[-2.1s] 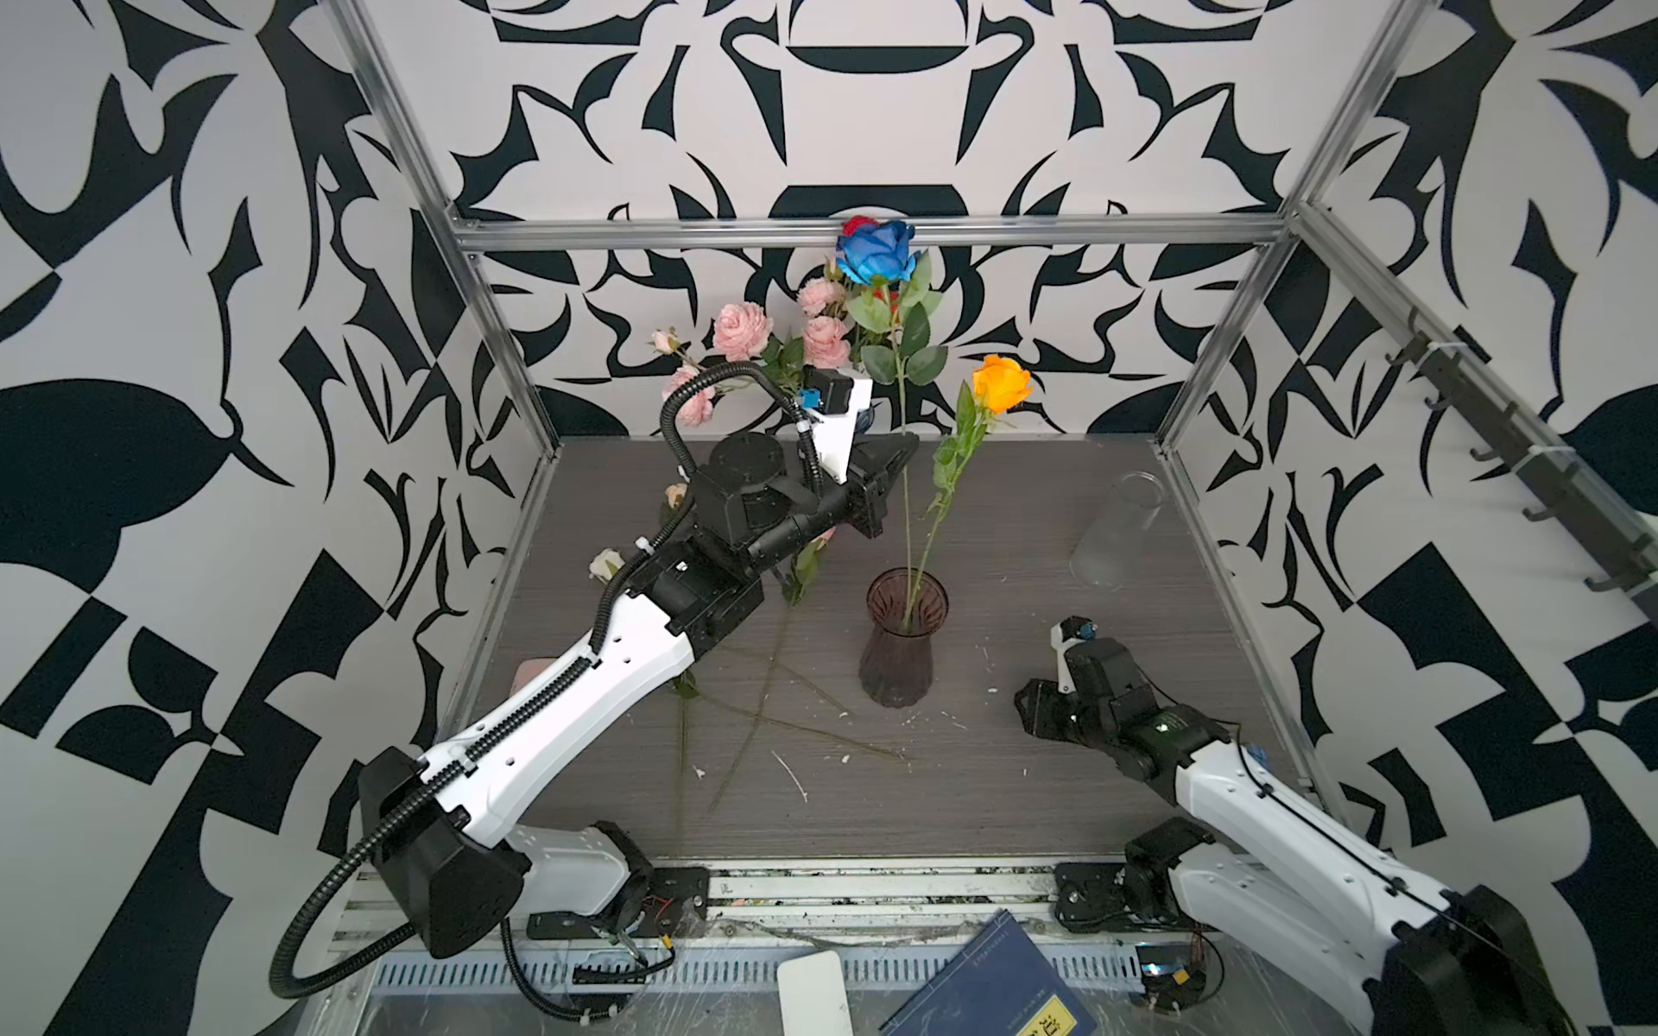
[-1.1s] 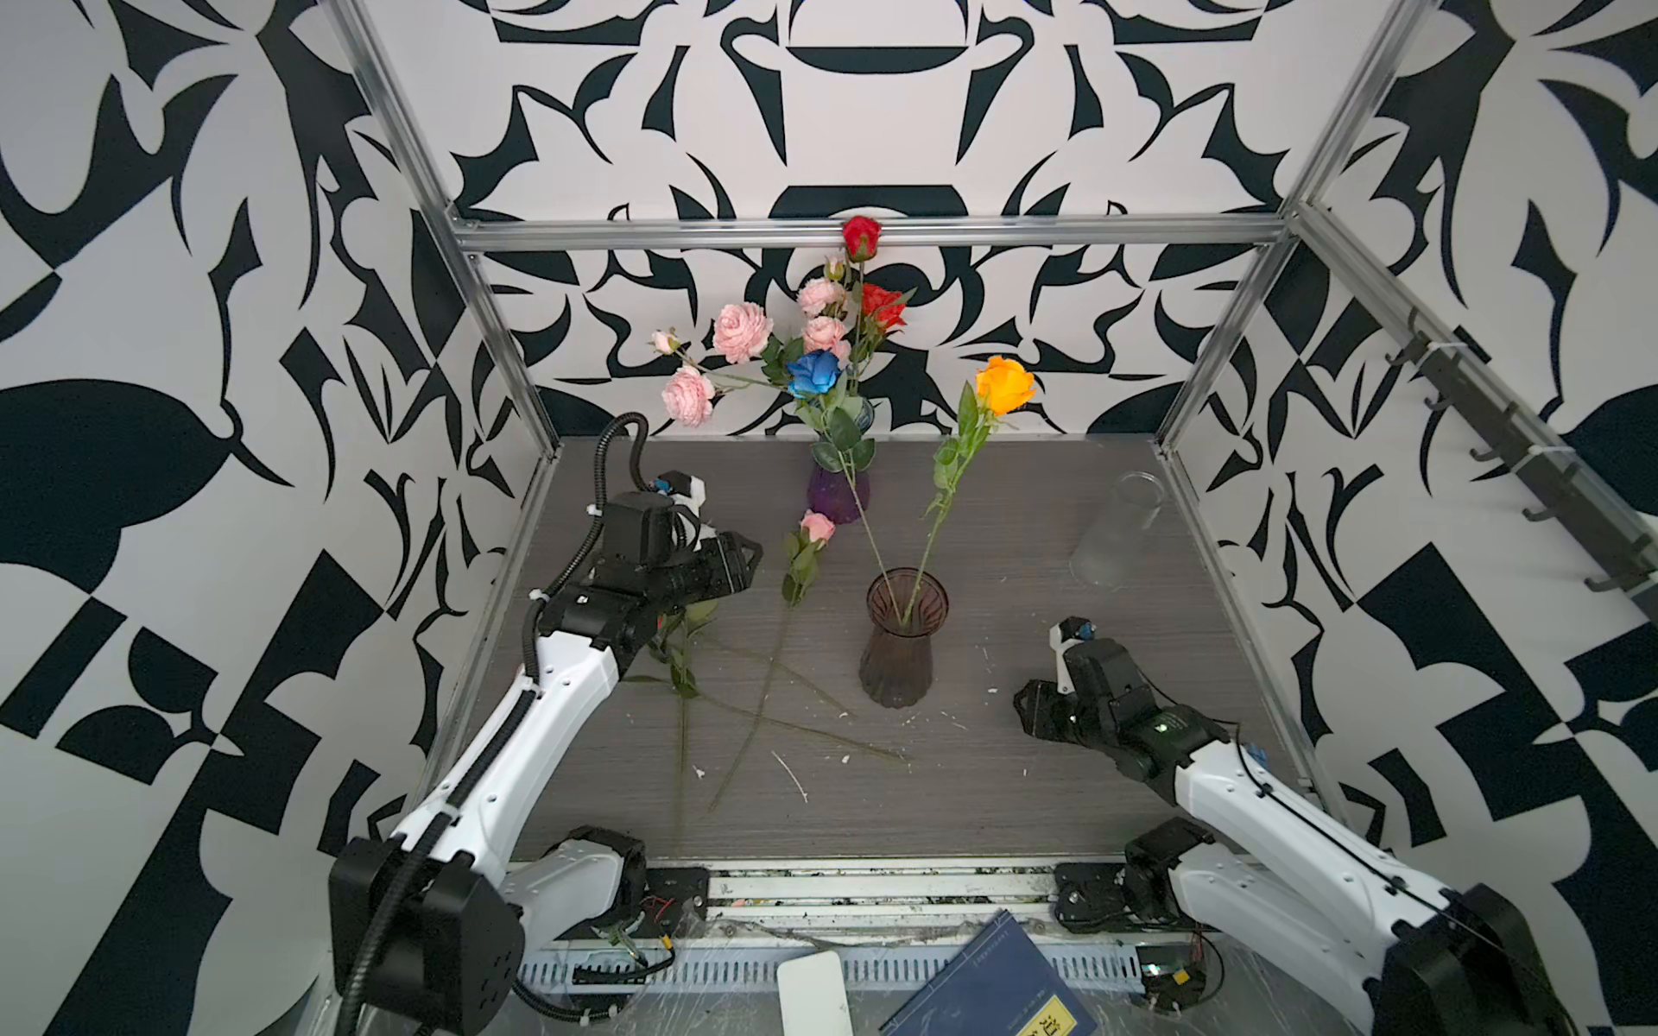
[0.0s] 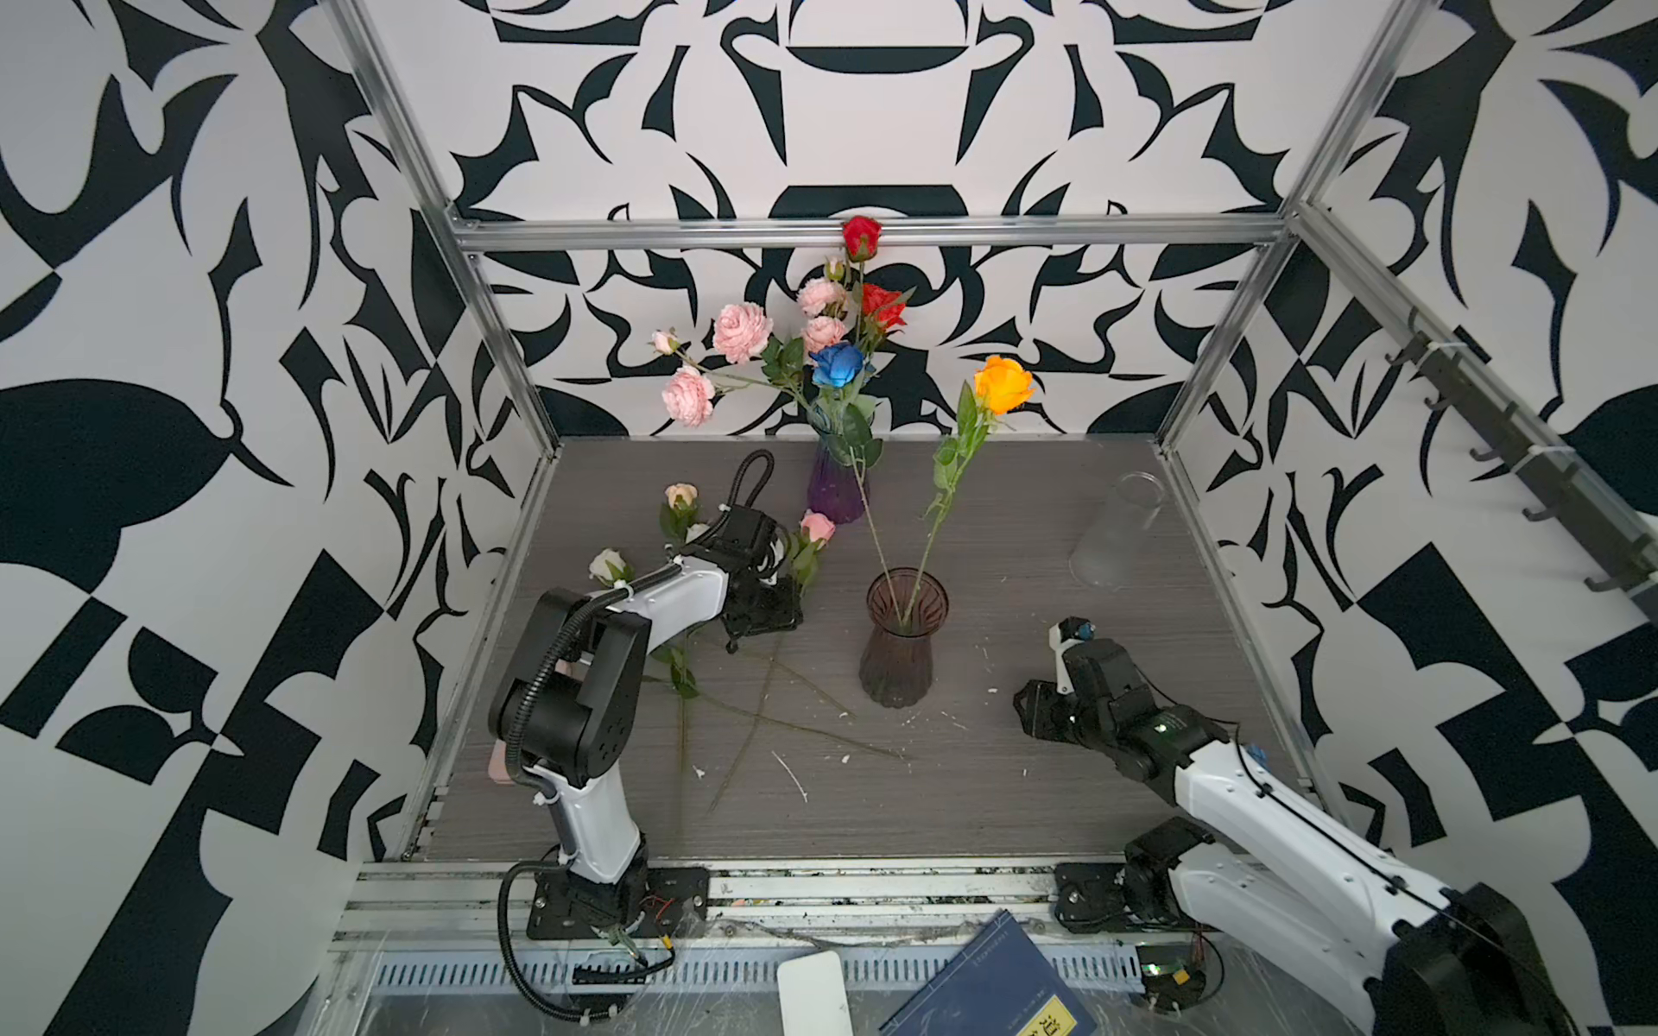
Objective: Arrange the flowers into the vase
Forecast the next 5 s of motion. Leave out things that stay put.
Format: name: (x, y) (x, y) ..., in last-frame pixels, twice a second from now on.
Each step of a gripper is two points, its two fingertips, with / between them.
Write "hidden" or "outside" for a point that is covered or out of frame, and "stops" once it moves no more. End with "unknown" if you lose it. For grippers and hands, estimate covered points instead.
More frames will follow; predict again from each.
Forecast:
pink rose: (780, 635) (790, 635) (693, 587) (692, 474) (786, 370) (918, 352) (935, 421) (911, 478) stops
red rose: (743, 694) (743, 696) (731, 699) (718, 707) stops
robot's left gripper: (782, 622)/(802, 619) (797, 622)/(797, 622) (742, 578)/(743, 578) (665, 480)/(666, 480) (801, 414)/(801, 414) (929, 420)/(929, 420) (918, 457)/(929, 467) (871, 445)/(900, 466) (771, 518)/(806, 529) (748, 603)/(786, 610) (707, 621)/(773, 629)
robot's right gripper: (1016, 700)/(1042, 704) (1016, 701)/(1042, 705) (1016, 702)/(1042, 706) (1015, 702)/(1041, 706) (1014, 702)/(1041, 706) (1015, 699)/(1042, 703) (1015, 699)/(1042, 703) (1015, 700)/(1042, 703) (1014, 701)/(1041, 705) (996, 650)/(1021, 657) (951, 590)/(974, 599)

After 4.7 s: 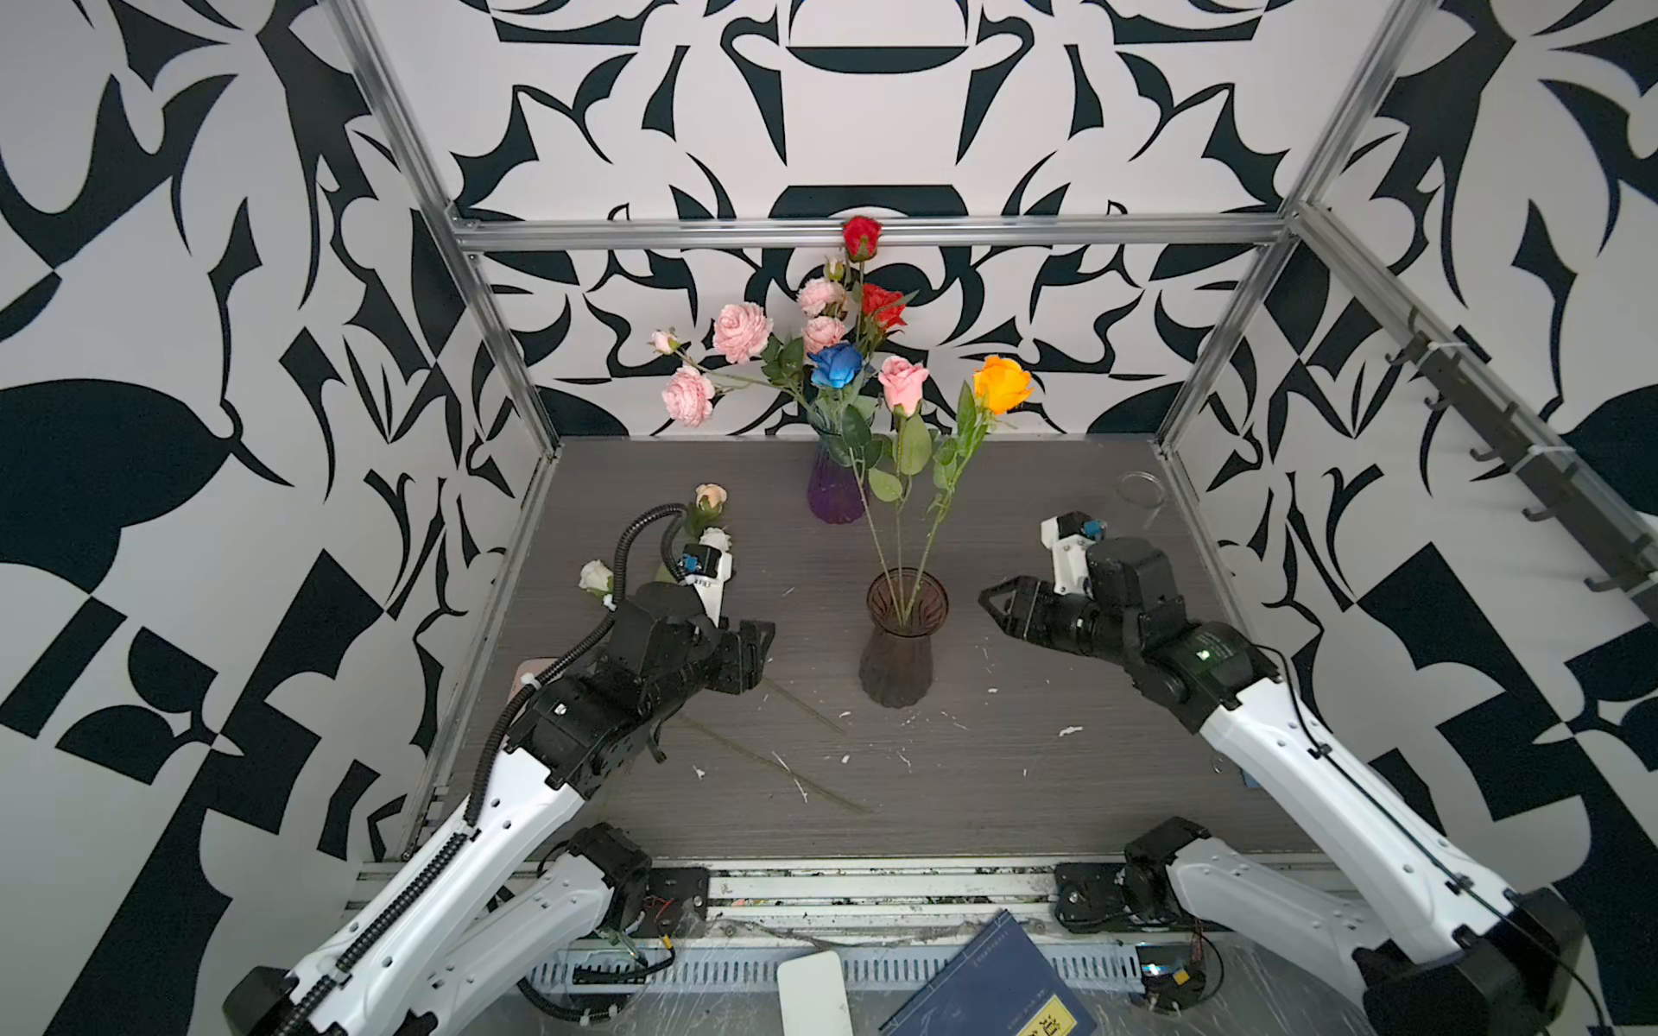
blue rose: (855, 461) (855, 461) (855, 461) (855, 461) (909, 378) (944, 324) (960, 306) stops
pink rose: (899, 479) (899, 479) (899, 479) (899, 479) (953, 399) (985, 345) (999, 325) stops
orange rose: (958, 477) (958, 477) (958, 477) (958, 477) (1010, 394) (1038, 347) (1049, 332) stops
brown glass vase: (901, 637) (901, 637) (901, 637) (901, 635) (946, 557) (959, 492) (964, 468) stops
robot's left gripper: (727, 621)/(771, 627) (680, 601)/(753, 615) (610, 643)/(690, 663) (605, 665)/(684, 688) (636, 655)/(711, 680) (651, 653)/(724, 677) stops
robot's right gripper: (981, 598)/(1004, 605) (930, 598)/(954, 607) (919, 600)/(939, 607) (930, 603)/(935, 605) (973, 524)/(978, 526) (988, 440)/(992, 442) (993, 437)/(997, 440) (983, 417)/(1002, 429) (1033, 389)/(1054, 402) (1154, 469)/(1181, 483) (1142, 495)/(1166, 507)

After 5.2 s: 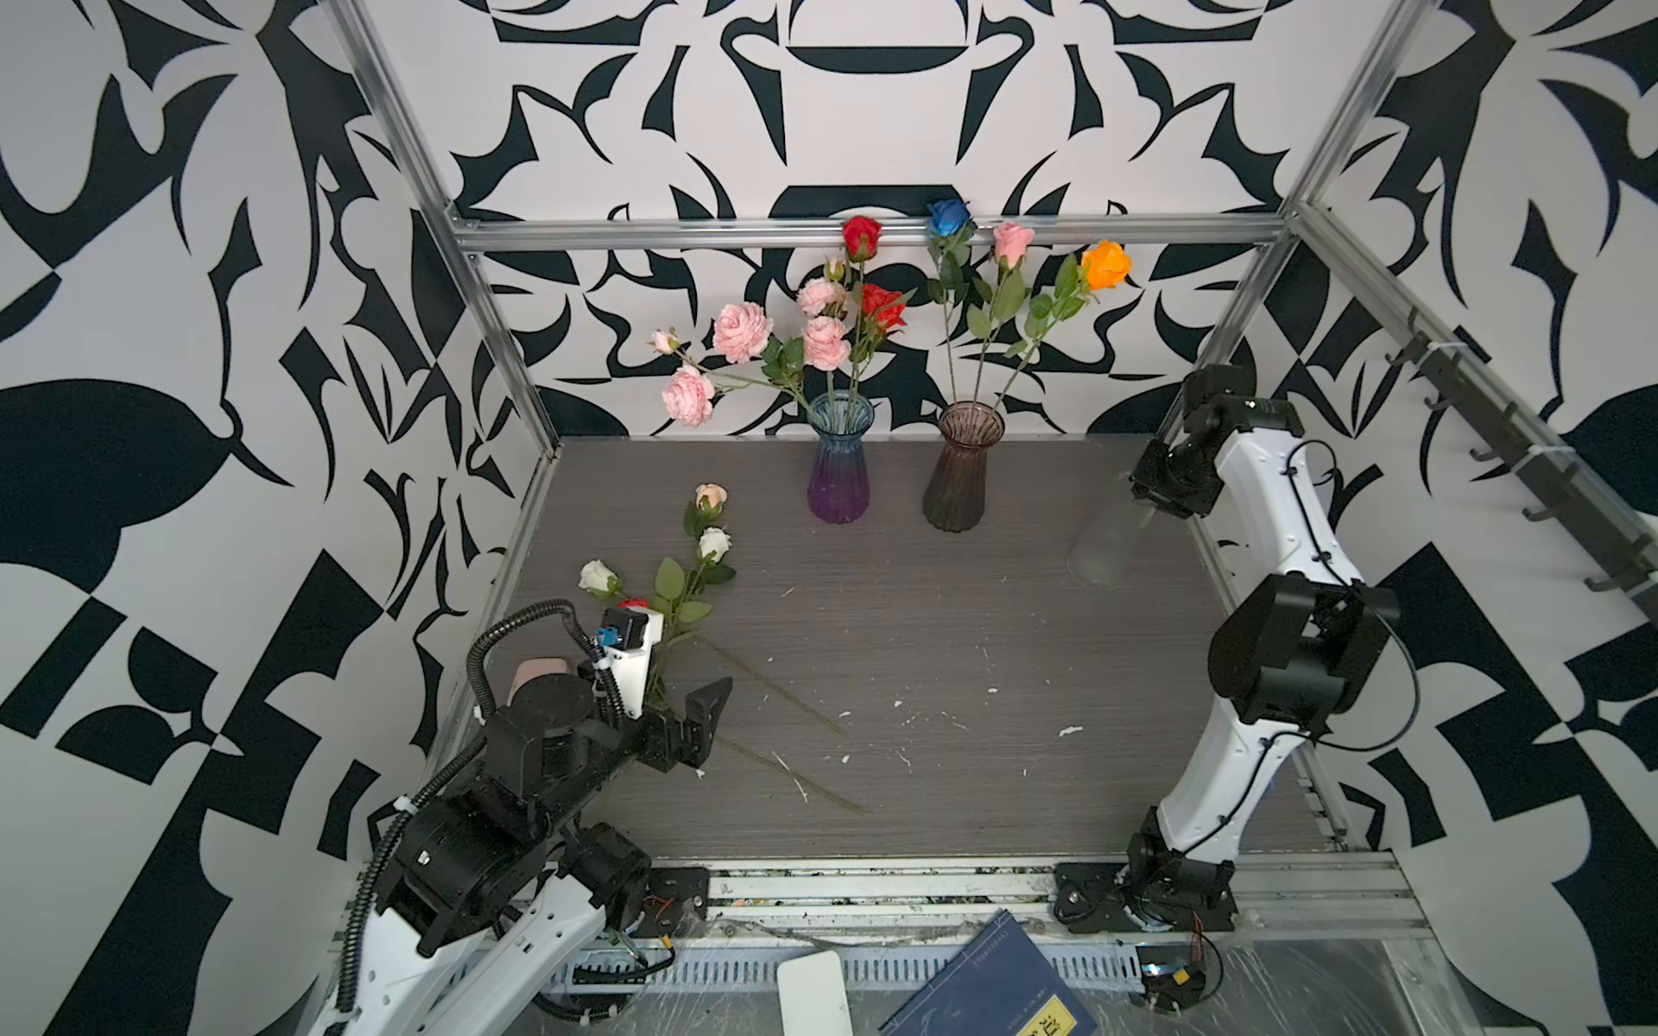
clear glass vase: (1119, 531) (1104, 541) (995, 591) (925, 623) (914, 626) stops
robot's left gripper: (658, 655)/(729, 680) (657, 655)/(728, 681) (657, 656)/(729, 681) (657, 655)/(728, 681) (656, 655)/(728, 681) (701, 653)/(765, 669) (687, 664)/(723, 643) (680, 561)/(699, 551) (685, 559)/(698, 555) (694, 558)/(694, 558) (685, 502)/(685, 502)
robot's right gripper: (1138, 494)/(1158, 504) (1146, 522)/(1150, 524) (1022, 553)/(1027, 554) (944, 595)/(949, 594) (928, 594)/(951, 591) (976, 535)/(1004, 538) (1051, 686)/(1073, 697) (1039, 712)/(1059, 720) (1034, 701)/(1053, 710) stops

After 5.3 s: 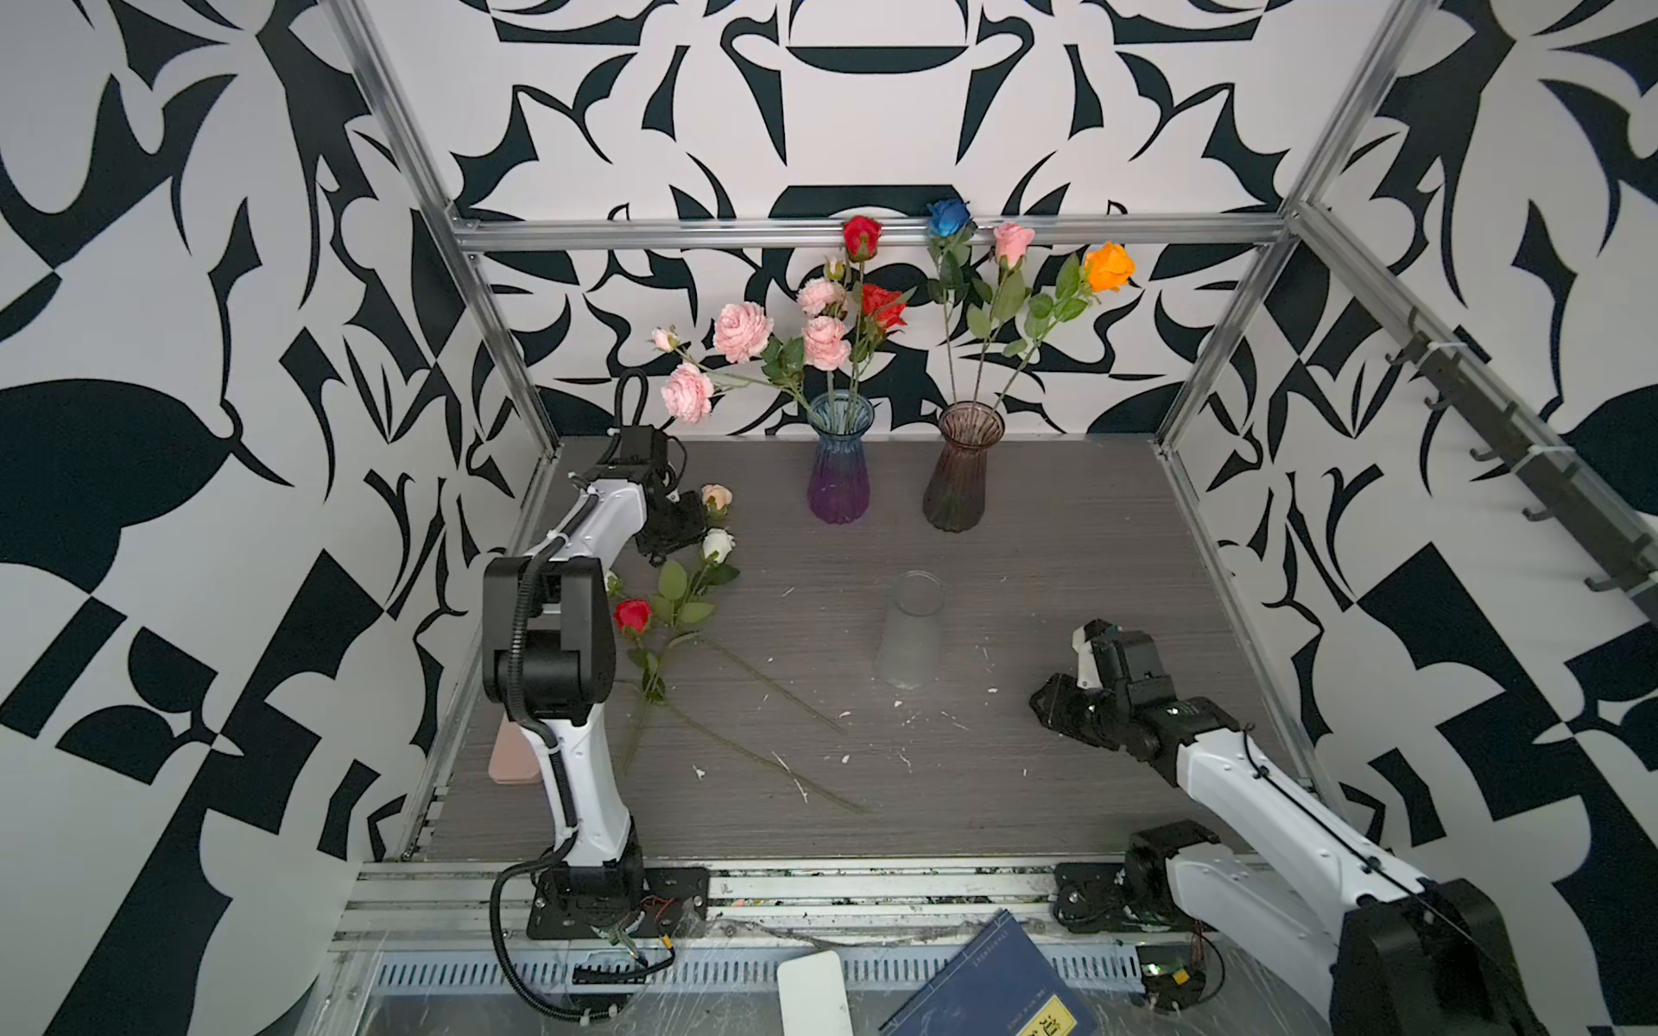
peach rose: (681, 601) (681, 601) (666, 601) (614, 531) (716, 403) (842, 338) (908, 390) (929, 444) (937, 466) stops
robot's left gripper: (685, 541)/(701, 535) (691, 558)/(699, 555) (695, 565)/(696, 565) (649, 501)/(650, 501) (647, 377)/(648, 377) (872, 338)/(873, 339) (907, 365)/(908, 365) (922, 464)/(965, 493) (748, 530)/(790, 531) (703, 582)/(723, 575) (694, 589)/(710, 586)

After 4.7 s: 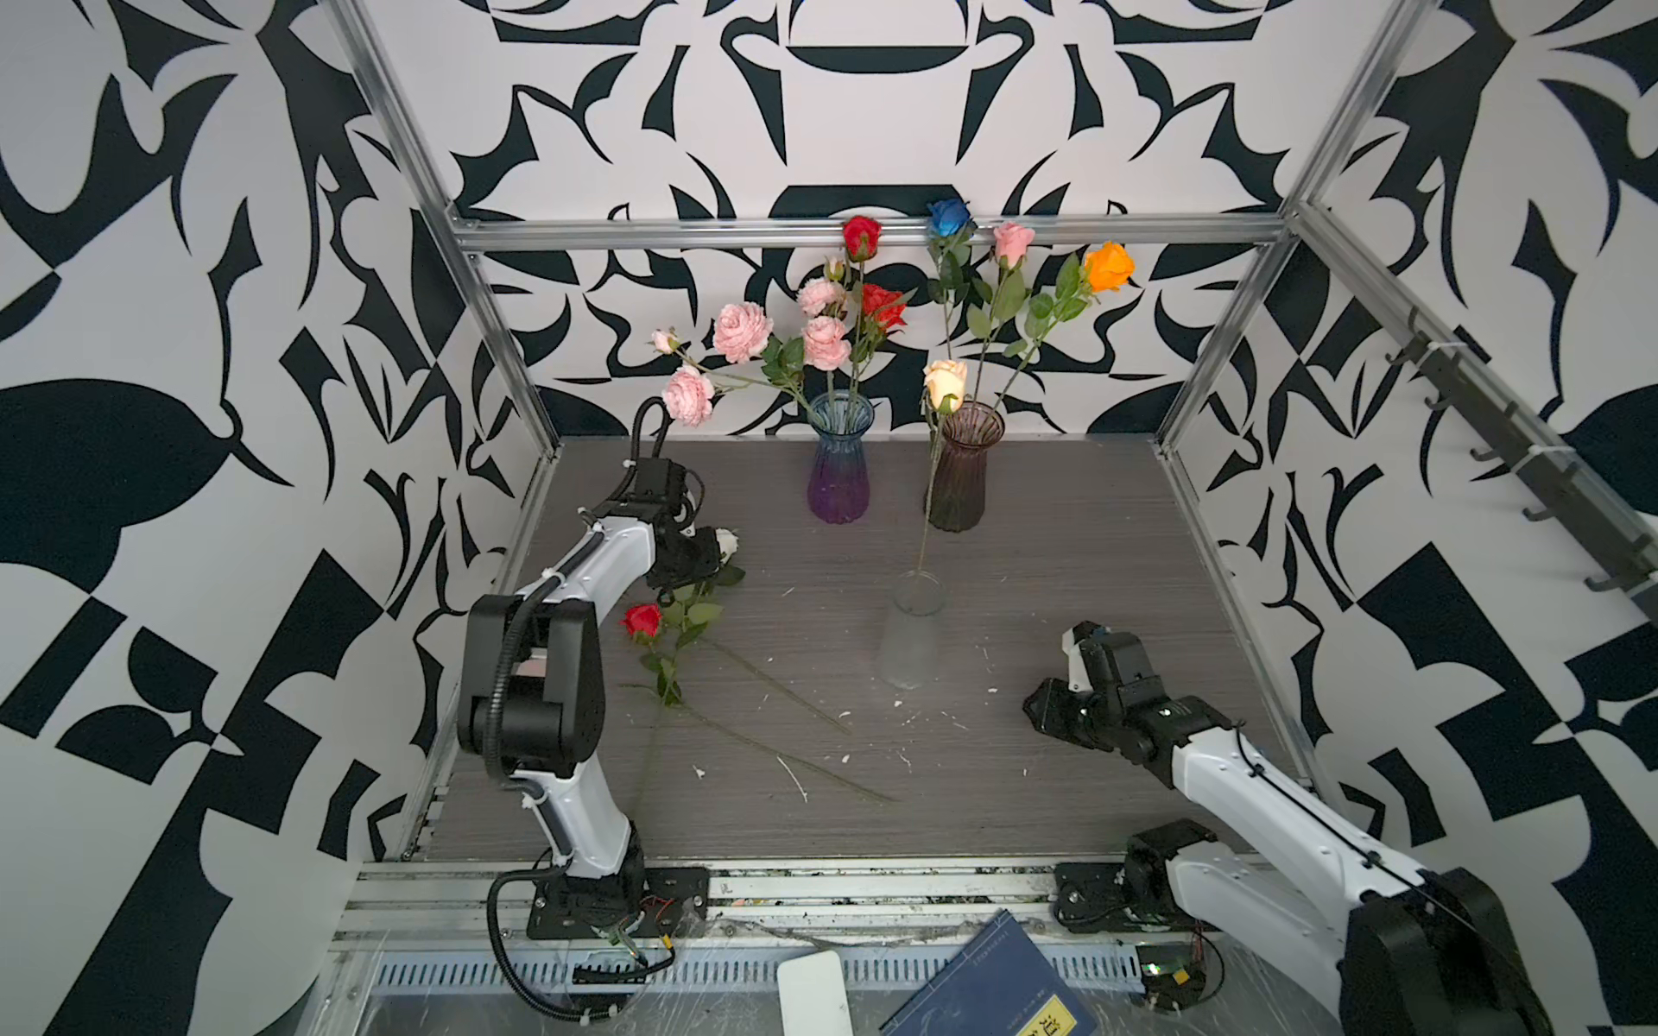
leafy white rose: (687, 640) (684, 642) (692, 587) (677, 504) (746, 427) (859, 368) (939, 357) (969, 420) (971, 484) (967, 500) (983, 490)
red rose: (728, 712) (733, 715) (751, 710) stops
robot's left gripper: (695, 574)/(716, 569) (699, 597)/(707, 595) (700, 561)/(701, 561) (663, 461)/(664, 460) (744, 348)/(745, 348) (903, 320)/(904, 321) (942, 310)/(943, 311) (975, 388)/(976, 389) (970, 429)/(988, 447) (896, 444)/(922, 467) (780, 541)/(824, 567)

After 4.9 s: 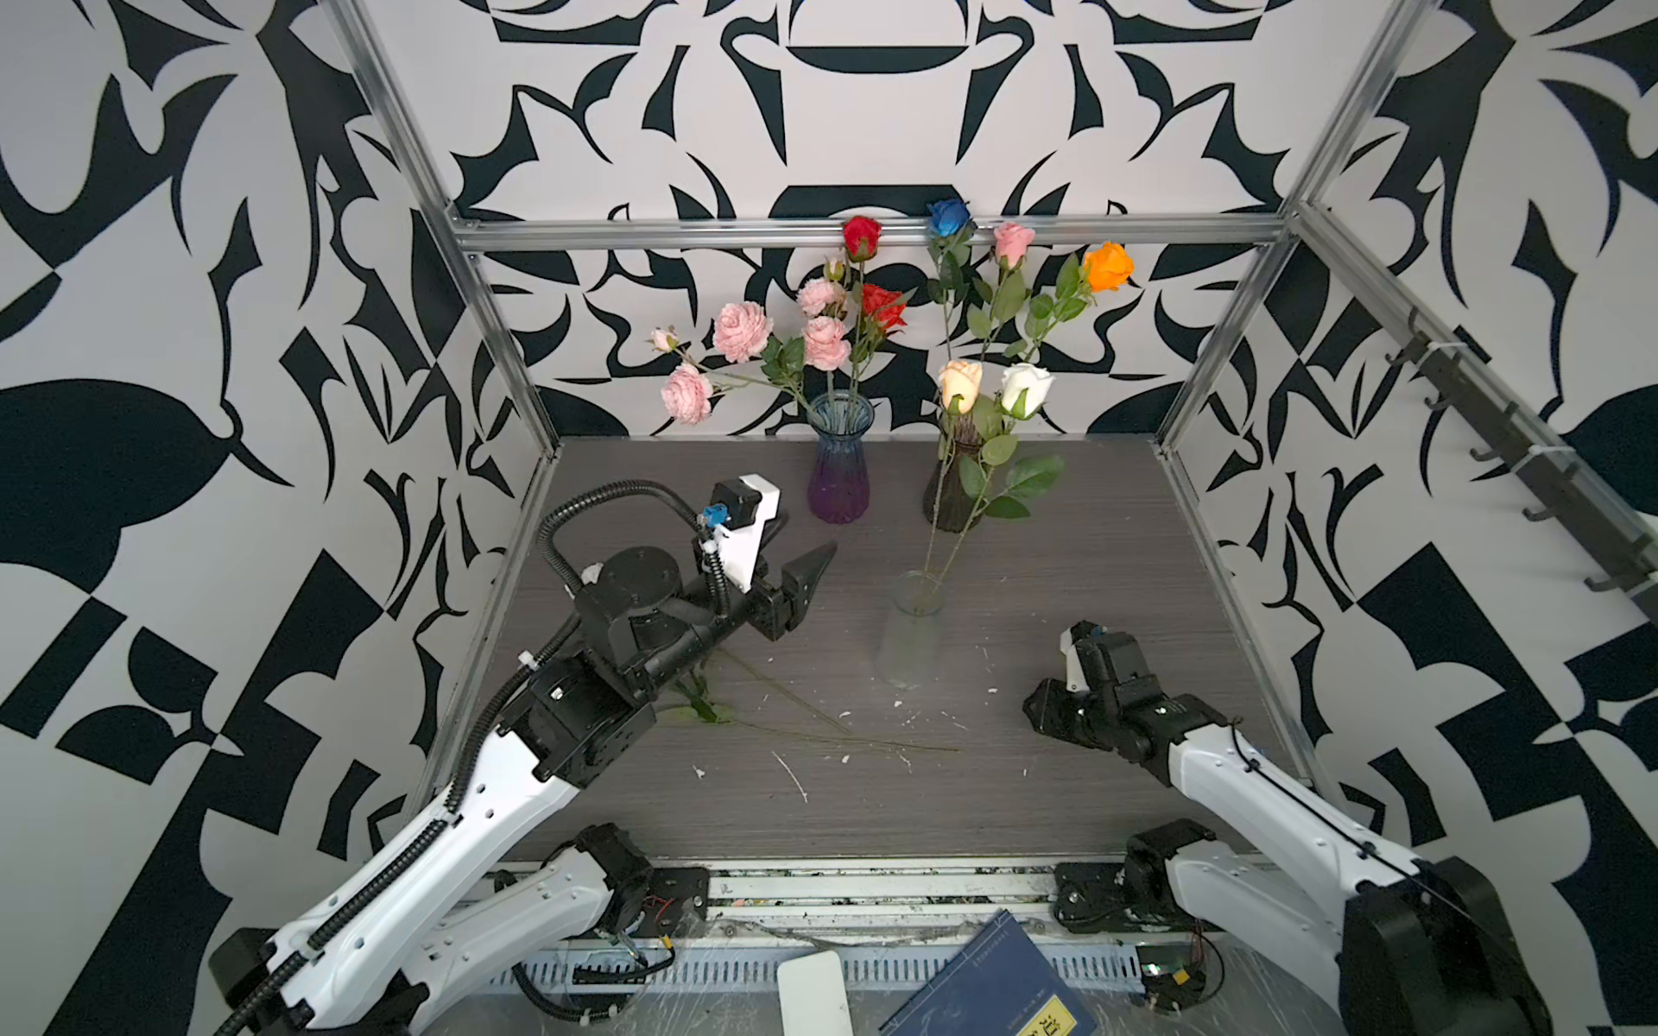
robot's left gripper: (789, 514)/(833, 543) (748, 641)/(794, 645) (725, 699)/(771, 671) (711, 756)/(754, 711) (699, 672)/(730, 630) (683, 617)/(710, 587) (719, 693)/(740, 667) (726, 712)/(747, 684) (733, 712)/(753, 686) (744, 709)/(764, 690) (742, 701)/(759, 684)

